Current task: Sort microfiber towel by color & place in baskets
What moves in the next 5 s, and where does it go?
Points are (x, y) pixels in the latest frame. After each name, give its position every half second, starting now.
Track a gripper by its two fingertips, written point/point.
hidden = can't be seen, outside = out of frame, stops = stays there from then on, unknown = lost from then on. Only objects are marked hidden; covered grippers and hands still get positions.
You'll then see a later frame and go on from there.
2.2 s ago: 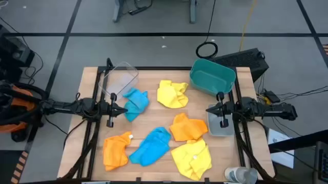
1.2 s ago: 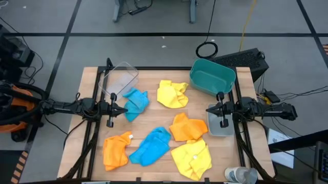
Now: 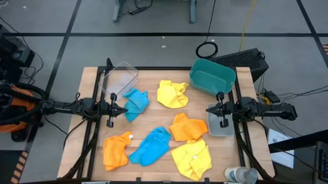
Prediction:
robot's left gripper: (128, 111)/(128, 111) (128, 111)/(128, 111) (128, 111)/(128, 111) (128, 111)/(128, 111) (128, 111)/(128, 111) (128, 111)/(128, 111) (128, 108)/(128, 108) (128, 106)/(128, 106) (128, 106)/(128, 106) (128, 105)/(128, 105) (120, 95)/(120, 95)
robot's right gripper: (206, 110)/(206, 110) (206, 110)/(206, 110) (206, 110)/(206, 110) (206, 110)/(206, 110) (209, 104)/(209, 104) (213, 90)/(213, 90) (202, 91)/(202, 91) (193, 99)/(193, 99) (188, 104)/(188, 104) (187, 106)/(187, 106) (184, 108)/(184, 108)

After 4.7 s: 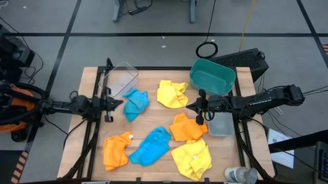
yellow microfiber towel: (172, 94) (172, 94) (172, 94) (172, 94) (172, 94) (171, 94) (166, 103) (161, 110) (159, 112) (160, 116) (162, 121)
robot's left gripper: (123, 101)/(123, 101) (124, 89)/(124, 89) (144, 104)/(144, 105) (146, 104)/(146, 105) (145, 109)/(145, 110) (147, 111)/(147, 112) (150, 111)/(149, 112) (150, 115)/(150, 118) (150, 112)/(149, 124) (156, 114)/(155, 127) (157, 115)/(157, 126)
robot's right gripper: (185, 107)/(185, 107) (182, 108)/(182, 108) (179, 105)/(179, 105) (172, 98)/(172, 97) (173, 100)/(175, 93) (173, 101)/(174, 96) (171, 107)/(171, 106) (165, 106)/(165, 105) (164, 114)/(164, 114) (165, 120)/(165, 120) (164, 122)/(165, 121)

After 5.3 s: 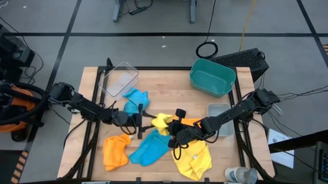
yellow microfiber towel: (162, 124) (162, 126) (161, 129) (160, 129) (160, 129) (160, 129) (158, 127) (159, 126) (169, 124) (179, 122) (189, 95)
robot's left gripper: (156, 118)/(156, 126) (155, 131)/(155, 132) (153, 132)/(153, 132) (154, 131)/(153, 132) (154, 129)/(154, 130) (154, 130)/(154, 130) (154, 129)/(153, 133) (155, 128)/(151, 139) (150, 125)/(147, 139) (146, 126)/(143, 139) (147, 123)/(144, 136)
robot's right gripper: (163, 126)/(164, 125) (163, 130)/(164, 124) (169, 130)/(171, 123) (164, 129)/(164, 128) (162, 132)/(165, 125) (158, 133)/(162, 123) (156, 132)/(158, 123) (157, 126)/(157, 126) (164, 127)/(164, 127) (179, 123)/(179, 122) (192, 94)/(192, 94)

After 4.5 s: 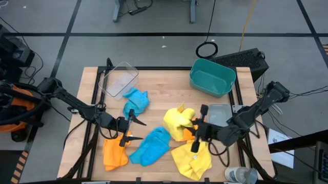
yellow microfiber towel: (179, 122) (189, 95) (200, 67) (202, 71) (203, 74) stops
robot's left gripper: (146, 126)/(143, 139) (147, 123)/(144, 136) (147, 121)/(145, 134) (150, 107)/(150, 120) (152, 101)/(151, 113) (152, 99)/(151, 112) (152, 100)/(151, 112) (152, 102)/(151, 115) (152, 109)/(150, 121) (149, 121)/(145, 133) (149, 124)/(145, 136)
robot's right gripper: (179, 123)/(179, 122) (192, 94)/(192, 94) (198, 68)/(198, 68) (203, 72)/(203, 72) (202, 75)/(202, 75) (199, 78)/(203, 77) (198, 77)/(204, 73) (192, 114)/(195, 108) (189, 149)/(191, 142) (188, 158)/(193, 148) (192, 158)/(195, 153)

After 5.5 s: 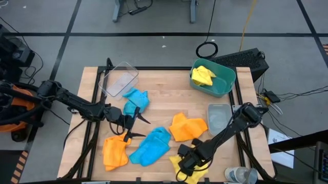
yellow microfiber towel with tag: (189, 165) (166, 140) (168, 121) (172, 108) (163, 116) (153, 122) (151, 124) (152, 124) (152, 125) (157, 120) (166, 110)
robot's left gripper: (150, 124)/(146, 136) (150, 125)/(145, 137) (150, 124)/(145, 137) (151, 119)/(148, 132) (150, 121)/(147, 135) (154, 117)/(155, 130) (155, 127)/(155, 131) (155, 127)/(155, 127) (154, 126)/(154, 126) (151, 131)/(151, 131) (150, 131)/(150, 132)
robot's right gripper: (188, 158)/(188, 158) (169, 140)/(169, 139) (174, 117)/(174, 117) (173, 109)/(174, 108) (165, 112)/(165, 112) (153, 125)/(154, 125) (148, 128)/(148, 127) (161, 140)/(163, 131) (153, 139)/(154, 129) (156, 133)/(157, 122) (155, 131)/(155, 130)

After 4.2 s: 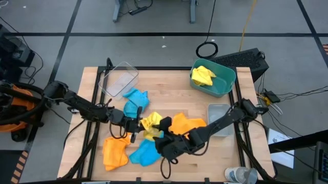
yellow microfiber towel with tag: (152, 126) (161, 116) (170, 106) (182, 91) (205, 75) (215, 77) (217, 81) (219, 83) stops
robot's left gripper: (153, 128)/(153, 128) (150, 132)/(150, 132) (149, 128)/(147, 133) (147, 119)/(145, 130) (147, 119)/(145, 130) (147, 119)/(145, 130) (147, 120)/(144, 131) (147, 120)/(144, 131) (147, 119)/(144, 130) (146, 114)/(145, 125) (136, 110)/(138, 118)
robot's right gripper: (153, 137)/(153, 126) (156, 132)/(157, 123) (157, 126)/(158, 125) (188, 94)/(188, 93) (206, 80)/(206, 80) (215, 88)/(216, 87) (214, 88)/(220, 86) (205, 83)/(209, 81) (181, 112)/(184, 108) (175, 122)/(178, 117) (171, 116)/(173, 113)

